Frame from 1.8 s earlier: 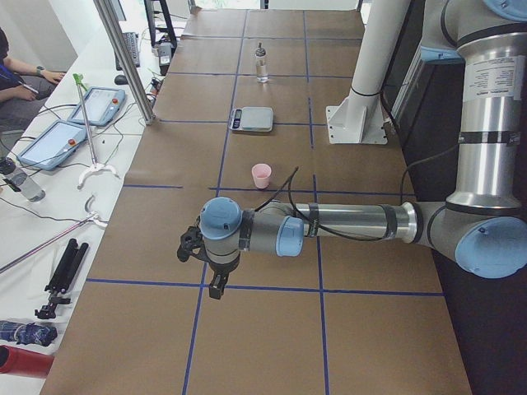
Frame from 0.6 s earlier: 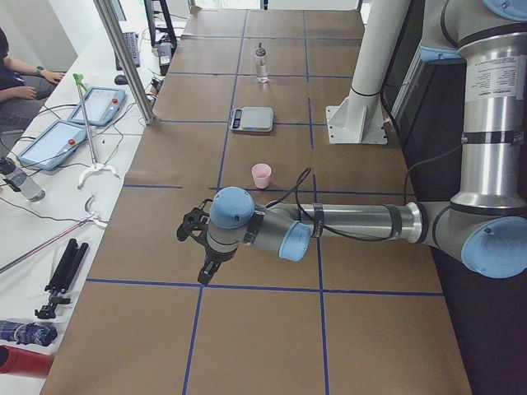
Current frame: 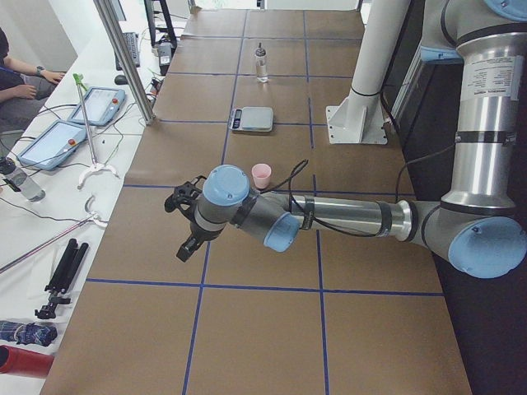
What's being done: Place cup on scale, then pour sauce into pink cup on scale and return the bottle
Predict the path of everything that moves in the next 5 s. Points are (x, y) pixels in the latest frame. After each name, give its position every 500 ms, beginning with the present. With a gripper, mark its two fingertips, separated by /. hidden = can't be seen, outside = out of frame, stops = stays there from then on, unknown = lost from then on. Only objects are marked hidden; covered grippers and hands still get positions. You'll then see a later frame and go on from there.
robot's left gripper: (181, 248)/(204, 227) (165, 222)/(191, 206) (176, 205)/(200, 188) (199, 192)/(217, 173) (228, 186)/(237, 166) (251, 187)/(254, 170) (257, 185)/(258, 174) stops
robot's right gripper: (263, 11)/(260, 4) (258, 4)/outside stops

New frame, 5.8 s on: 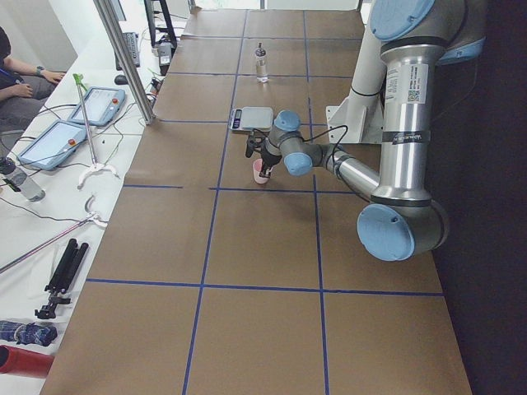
pink cup: (261, 171) (260, 139) (267, 109) (265, 103) (260, 104) (257, 106) (254, 107) stops
robot's left gripper: (261, 176)/(261, 175) (260, 137)/(260, 136) (268, 109)/(268, 108) (263, 106)/(263, 105) (259, 106)/(259, 106) (253, 110)/(253, 109) (252, 113)/(254, 107) (248, 111)/(254, 98) (236, 131)/(250, 119) (204, 204)/(220, 185) (199, 302)/(216, 272)
robot's right gripper: (260, 3)/outside (261, 3)/outside (261, 3)/outside (262, 4)/outside (263, 4)/outside (263, 4)/outside (263, 4)/outside (262, 3)/outside (264, 7)/(263, 6) (274, 28)/(274, 27) (282, 52)/(282, 46)

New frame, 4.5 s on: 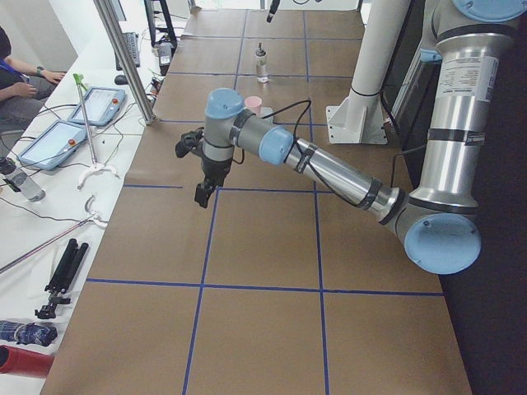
robot's left gripper: (204, 206)/(219, 187) (200, 303)/(216, 273) (229, 323)/(242, 291) (239, 314)/(250, 282) (232, 293)/(244, 265) (232, 292)/(245, 264) stops
robot's right gripper: (274, 28)/(274, 27) (282, 53)/(282, 46) (283, 65)/(283, 58) (283, 66)/(282, 59) (282, 65)/(282, 58) (280, 70)/(279, 62) (278, 76)/(278, 67) (275, 76)/(275, 67) (271, 74)/(272, 64) (267, 70)/(268, 61) (265, 69)/(267, 60)

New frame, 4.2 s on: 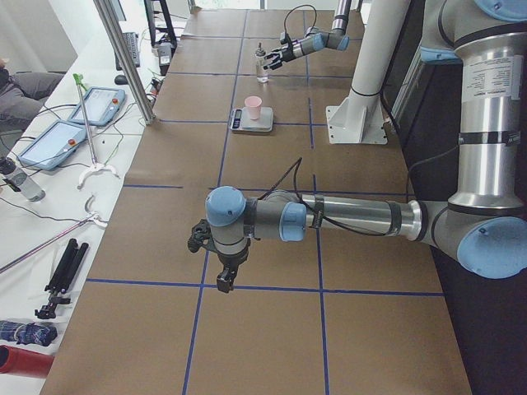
robot's right gripper: (269, 72)/(270, 63) (266, 70)/(267, 61) (264, 69)/(266, 60) (262, 68)/(264, 61) (261, 66)/(262, 59) (259, 68)/(259, 59) (257, 71)/(256, 60) (256, 71)/(254, 59) (256, 72)/(254, 60) (255, 75)/(252, 63) (255, 79)/(252, 66)

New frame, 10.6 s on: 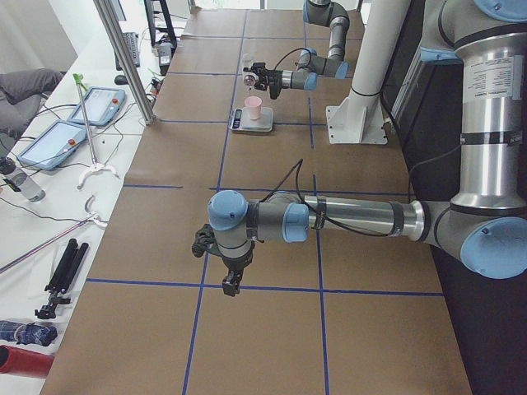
clear glass sauce bottle: (248, 72) (248, 71) (250, 70) (252, 69) (254, 68) (255, 67) (255, 67) (257, 65) stops
robot's right gripper: (252, 86)/(250, 76) (252, 85)/(250, 74) (253, 86)/(251, 73) (254, 84)/(252, 70) (256, 77)/(254, 64) (255, 77)/(253, 65) (257, 75)/(256, 64) (259, 70)/(259, 61) stops

